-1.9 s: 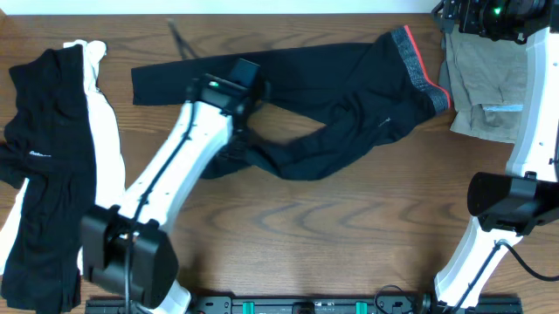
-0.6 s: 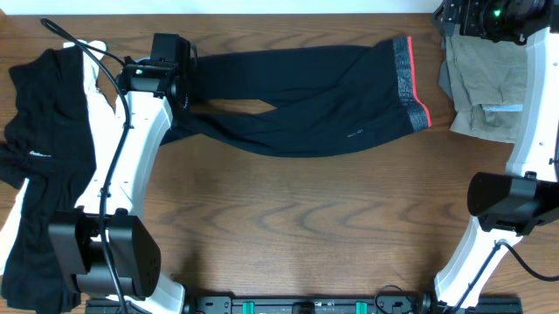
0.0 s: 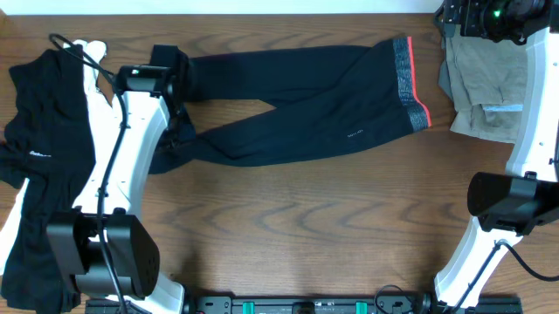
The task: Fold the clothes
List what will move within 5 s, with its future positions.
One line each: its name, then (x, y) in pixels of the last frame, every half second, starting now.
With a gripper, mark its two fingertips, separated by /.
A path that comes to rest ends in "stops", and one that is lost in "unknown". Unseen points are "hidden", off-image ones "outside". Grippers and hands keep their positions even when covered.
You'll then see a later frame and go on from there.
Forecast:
robot's left gripper: (155, 146)/(173, 141) (153, 132)/(167, 125) (163, 142)/(175, 135) (168, 143)/(169, 143) (156, 144)/(157, 143) (170, 158)/(172, 158) (162, 143)/(185, 135) (171, 141)/(178, 138) (167, 147)/(168, 147) (163, 160)/(164, 159) (174, 208)/(175, 207)

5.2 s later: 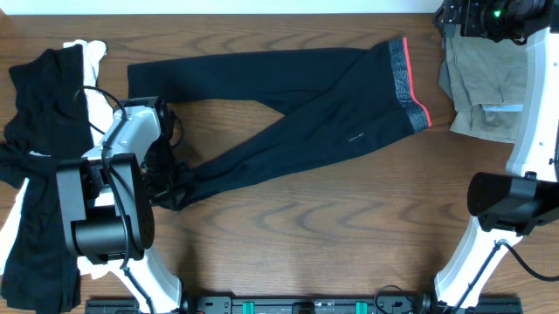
robot's left gripper: (175, 208)/(175, 207) (160, 186)/(181, 177) (152, 175)/(172, 168) (153, 177)/(173, 171) (163, 173)/(164, 173) (136, 102)/(137, 102) (140, 161)/(141, 160) (121, 209)/(129, 205) (123, 200)/(131, 194) (115, 173)/(128, 163) (114, 170)/(127, 160)
robot's right gripper: (435, 18)/(481, 20) (435, 16)/(481, 18) (435, 18)/(481, 19) (434, 19)/(481, 20) (434, 19)/(480, 20) (434, 20)/(480, 21) (434, 20)/(480, 21) (430, 43)/(475, 46) (413, 88)/(452, 94) (413, 101)/(435, 101) (410, 114)/(426, 115)

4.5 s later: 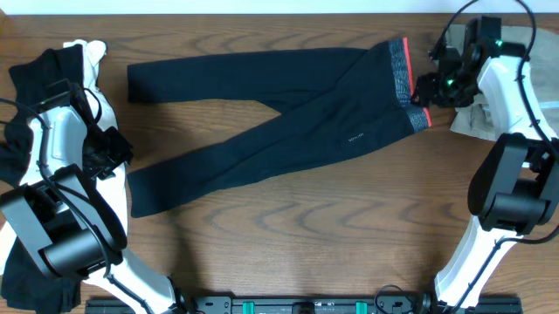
black leggings with red waistband: (292, 114) (294, 116) (296, 118) (315, 126) stops
robot's left gripper: (115, 173)/(128, 163) (114, 170)/(127, 160) (115, 170)/(128, 160) (114, 169)/(128, 159) (115, 168)/(131, 158) (124, 167)/(144, 156) (154, 182)/(174, 166) (162, 197)/(178, 180) (163, 210)/(177, 192) (169, 196)/(170, 195) (169, 196)/(170, 195)
robot's right gripper: (413, 101)/(435, 101) (410, 114)/(426, 115) (429, 127)/(429, 127) (451, 143)/(451, 143) (437, 151)/(456, 159) (431, 129)/(467, 146) (426, 128)/(457, 153) (415, 157)/(436, 178) (416, 159)/(436, 181) (415, 167)/(434, 188) (428, 169)/(428, 169)

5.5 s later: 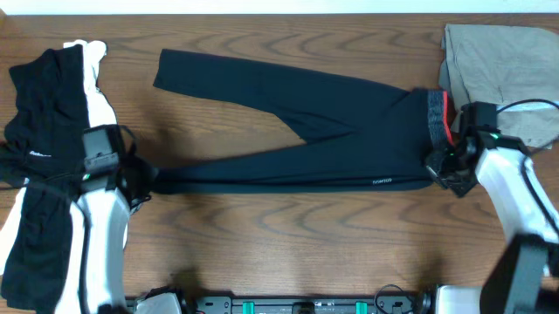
black leggings with red waistband: (319, 130) (313, 134) (308, 118) (314, 116) (316, 115) stops
robot's left gripper: (139, 181)/(140, 181) (122, 156)/(122, 155) (135, 90)/(135, 89) (160, 89)/(161, 88) (159, 55)/(160, 55) (161, 74)/(161, 74) (144, 73)/(175, 52) (144, 94)/(177, 75) (144, 95)/(178, 79) (146, 81)/(182, 69) (156, 75)/(191, 71)
robot's right gripper: (435, 175)/(435, 175) (444, 169)/(444, 169) (442, 148)/(442, 148) (440, 135)/(440, 135) (442, 126)/(442, 126) (434, 121)/(434, 121) (435, 119)/(435, 119) (437, 110)/(438, 110) (418, 95)/(448, 119) (416, 77)/(453, 98) (389, 89)/(428, 105)

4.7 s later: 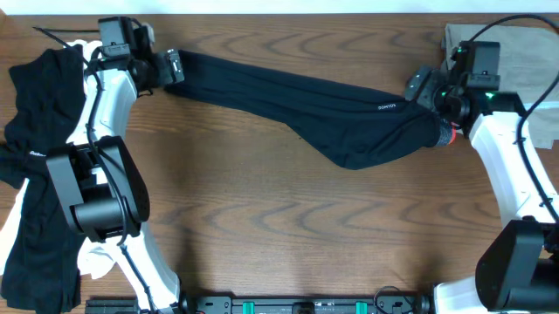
black leggings with red waistband: (318, 112) (318, 112) (320, 113) (304, 112) (282, 111) (289, 111) (296, 112) (302, 113) stops
robot's left gripper: (146, 74)/(182, 67) (160, 83)/(193, 80) (186, 84)/(197, 85) (149, 104)/(150, 104) (124, 105)/(125, 105) (170, 78)/(171, 78) (224, 90)/(225, 90) (257, 104)/(258, 104) (273, 112)/(274, 112) (270, 111)/(271, 112) (270, 100)/(271, 100)
robot's right gripper: (406, 84)/(444, 102) (386, 90)/(424, 105) (384, 90)/(422, 105) (384, 90)/(422, 105) (384, 90)/(422, 105) (384, 85)/(422, 99) stops

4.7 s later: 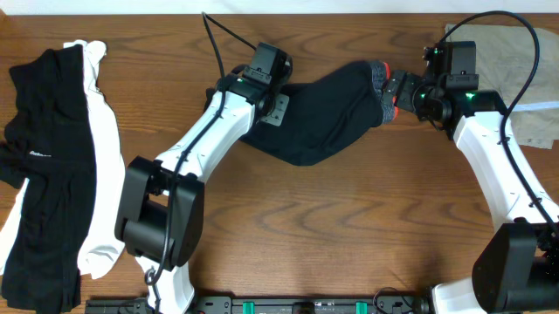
black leggings with red waistband: (307, 113) (307, 113) (307, 113) (307, 113) (307, 113) (307, 113) (316, 112) (328, 111) (333, 107) (306, 112) (283, 116)
robot's left gripper: (269, 104)/(269, 105) (275, 99)/(275, 99) (268, 98)/(305, 110) (230, 95)/(269, 97) (197, 100)/(237, 96) (190, 101)/(231, 97) (187, 101)/(229, 98) (186, 100)/(228, 97) (185, 100)/(226, 97) (172, 100)/(214, 95) (169, 100)/(210, 95)
robot's right gripper: (383, 86)/(422, 100) (383, 86)/(422, 100) (383, 87)/(422, 101) (389, 82)/(427, 93) (387, 79)/(421, 84) (370, 101)/(393, 102) (385, 101)/(386, 101) (402, 102)/(403, 103) (379, 77)/(380, 77) (300, 75)/(301, 75) (254, 103)/(279, 93)

